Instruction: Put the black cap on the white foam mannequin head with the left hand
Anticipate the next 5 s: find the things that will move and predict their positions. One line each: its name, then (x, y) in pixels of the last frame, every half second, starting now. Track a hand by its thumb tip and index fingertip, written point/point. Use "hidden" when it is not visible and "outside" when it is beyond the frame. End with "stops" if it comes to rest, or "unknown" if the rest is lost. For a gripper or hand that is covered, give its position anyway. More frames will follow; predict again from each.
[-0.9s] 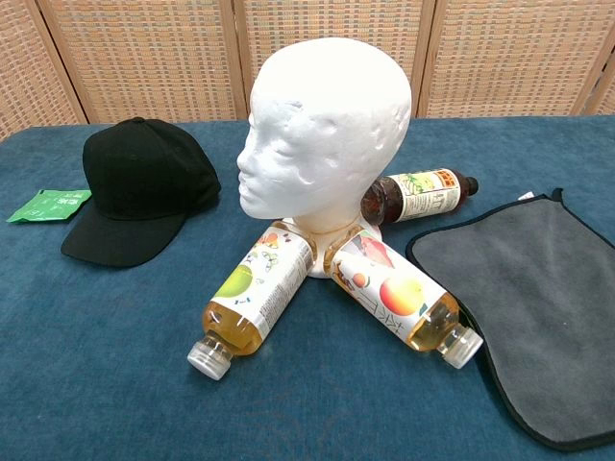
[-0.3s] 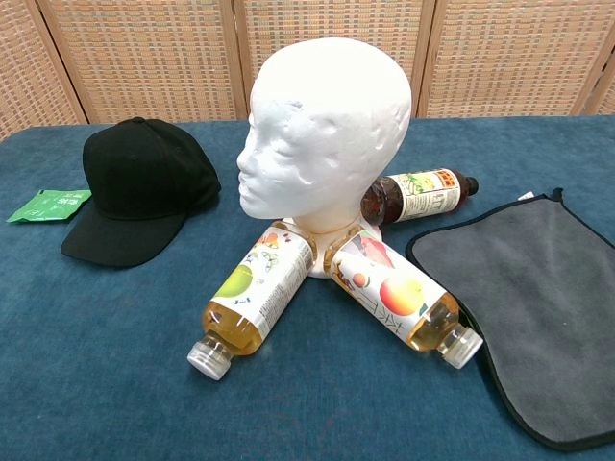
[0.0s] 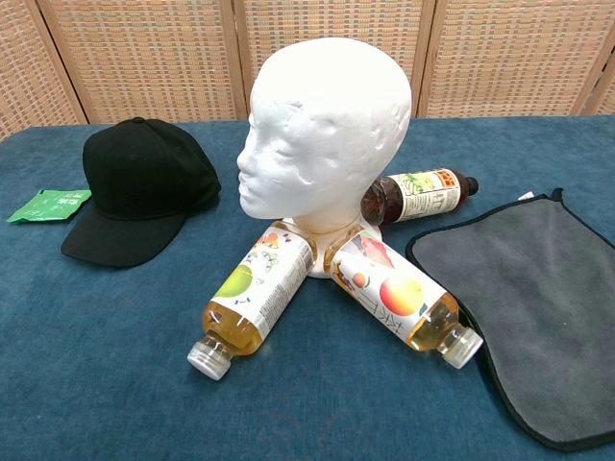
black cap: (142, 190) (142, 190) (142, 190) (143, 189) (146, 186) (148, 185) (148, 185) (145, 180) (149, 161) (134, 84) (160, 28)
left robot hand: outside outside (21, 265)/(55, 185) (69, 270)/(99, 209) (90, 257)/(112, 214) (93, 256)/(125, 197) (93, 259)/(122, 209) (89, 248)/(113, 207) (85, 212)/(102, 186) (59, 105)/(71, 89) outside

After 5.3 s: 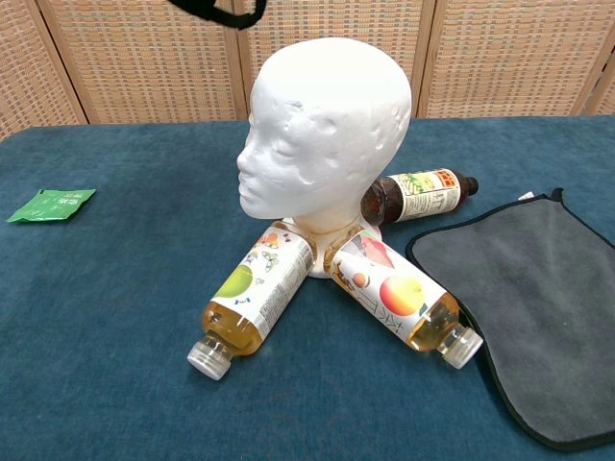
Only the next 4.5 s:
black cap: (183, 0) (311, 0) (378, 5) (353, 28) (322, 52) (310, 81) (302, 102) (298, 113) stops
left robot hand: outside outside (244, 5)/(261, 2) (225, 29)/(243, 12) (199, 49)/(218, 33) (183, 68)/(199, 55) (178, 78)/(189, 64) (169, 90)/(185, 67) (152, 114)/(185, 80) (139, 116)/(182, 72)

